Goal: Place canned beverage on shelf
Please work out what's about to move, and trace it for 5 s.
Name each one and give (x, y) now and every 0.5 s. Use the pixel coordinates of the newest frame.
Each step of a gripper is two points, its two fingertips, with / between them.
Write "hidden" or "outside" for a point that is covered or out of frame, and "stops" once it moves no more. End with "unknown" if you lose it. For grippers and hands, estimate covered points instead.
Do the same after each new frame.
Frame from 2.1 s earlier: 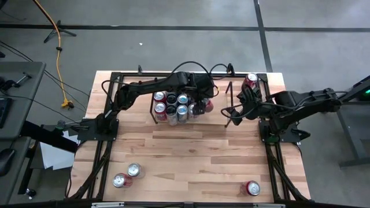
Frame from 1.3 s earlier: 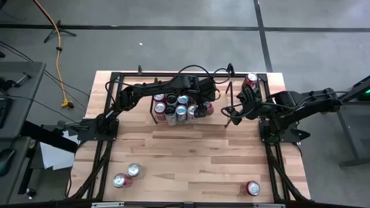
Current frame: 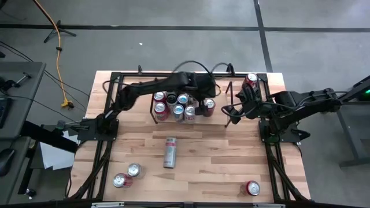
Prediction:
robot's left gripper: (207, 95)/(207, 109) (192, 94)/(193, 110) (158, 106)/(163, 119) (140, 99)/(140, 116) (129, 92)/(127, 109) (130, 91)/(129, 107) stops
robot's right gripper: (224, 107)/(235, 96) (224, 101)/(236, 91) (213, 124)/(220, 113) (186, 166)/(196, 157) (169, 146)/(173, 142) (167, 116)/(167, 116) (169, 109)/(169, 109) (174, 109)/(174, 109) (170, 114)/(170, 114) (183, 162)/(183, 162) (176, 166)/(187, 160)

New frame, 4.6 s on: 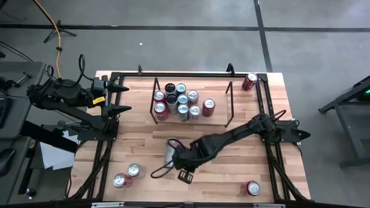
tall silver can with pink band: (170, 153) (170, 153) (170, 153) (171, 154) (175, 154) (184, 151) (185, 151) (183, 148) (183, 147) (175, 141) (157, 125)
robot's left gripper: (130, 90)/(131, 106) (130, 91)/(131, 106) (130, 91)/(131, 106) (130, 90)/(132, 106) (130, 91)/(132, 107) (148, 106)/(147, 124) (172, 133)/(168, 149) (176, 138)/(172, 154) (175, 141)/(172, 150) (169, 138)/(166, 146) (149, 118)/(149, 126)
robot's right gripper: (185, 166)/(186, 164) (172, 164)/(183, 160) (167, 151)/(179, 150) (164, 155)/(176, 156) (169, 159)/(177, 158) (181, 157)/(187, 150) (185, 157)/(187, 148) (182, 154)/(183, 144) (180, 153)/(182, 143) (180, 155)/(183, 139) (179, 145)/(184, 131)

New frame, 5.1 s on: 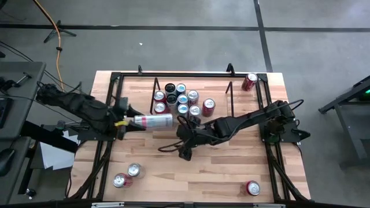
tall silver can with pink band: (153, 121) (147, 123) (147, 123) (163, 122) (174, 133) (180, 140) (187, 143) (189, 145) stops
robot's left gripper: (145, 118)/(145, 125) (140, 119)/(138, 126) (141, 119)/(138, 126) (139, 116)/(135, 129) (136, 108)/(134, 120) (152, 122)/(153, 137) (156, 128)/(158, 142) (156, 126)/(156, 141) (156, 127)/(156, 141) (159, 126)/(160, 140) (174, 137)/(175, 151)
robot's right gripper: (175, 144)/(180, 130) (155, 130)/(161, 115) (153, 132)/(157, 118) (167, 126)/(171, 116) (176, 138)/(181, 129) (184, 142)/(189, 134) (194, 154)/(199, 145) (189, 155)/(196, 142) (187, 149)/(193, 135) (185, 145)/(190, 130) (200, 148)/(207, 132)

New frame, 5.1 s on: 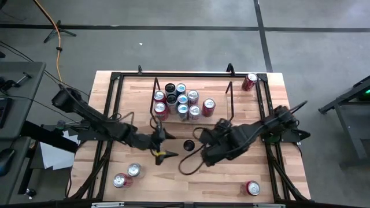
tall silver can with pink band: (189, 146) (189, 146) (191, 147) (188, 144) (160, 120) (169, 120) (171, 118) stops
robot's left gripper: (177, 140)/(177, 154) (183, 139)/(188, 151) (192, 142)/(199, 154) (189, 143)/(192, 150) (159, 115)/(165, 119) (169, 115)/(175, 120) (170, 111)/(176, 116) stops
robot's right gripper: (205, 146)/(212, 131) (216, 134)/(227, 122) (216, 134)/(226, 121) (215, 132)/(226, 120) (213, 127)/(224, 116) (212, 126)/(224, 115) (212, 126)/(223, 115) (198, 125)/(210, 114) (181, 114)/(187, 109) (175, 108)/(175, 108) (170, 112)/(170, 112)

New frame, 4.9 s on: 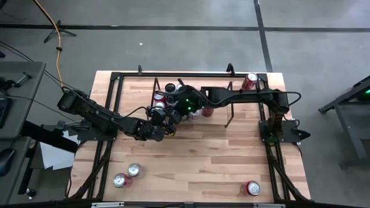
robot's left gripper: (170, 109)/(176, 115) (170, 109)/(176, 114) (170, 109)/(176, 114) (170, 107)/(178, 114) (170, 107)/(179, 114) (171, 107)/(179, 116) (170, 110)/(177, 120) (167, 114)/(172, 126) (171, 123)/(177, 132) (174, 125)/(180, 133) (179, 131)/(180, 131)

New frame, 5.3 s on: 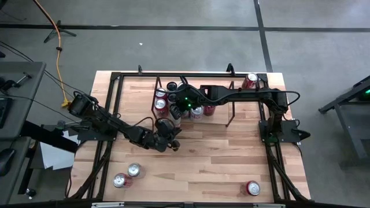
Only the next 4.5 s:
robot's left gripper: (180, 129)/(180, 129) (180, 123)/(180, 123) (179, 121)/(179, 121) (179, 119)/(179, 119) (178, 118)/(178, 118) (167, 122)/(167, 122) (142, 103)/(142, 103) stops
robot's right gripper: (174, 106)/(174, 106) (174, 106)/(174, 106) (173, 106)/(173, 106) (173, 106)/(173, 106) (174, 104)/(174, 104) (169, 104)/(170, 103) (167, 109)/(171, 98) (168, 108)/(173, 94) (168, 108)/(176, 98) (166, 107)/(176, 99)

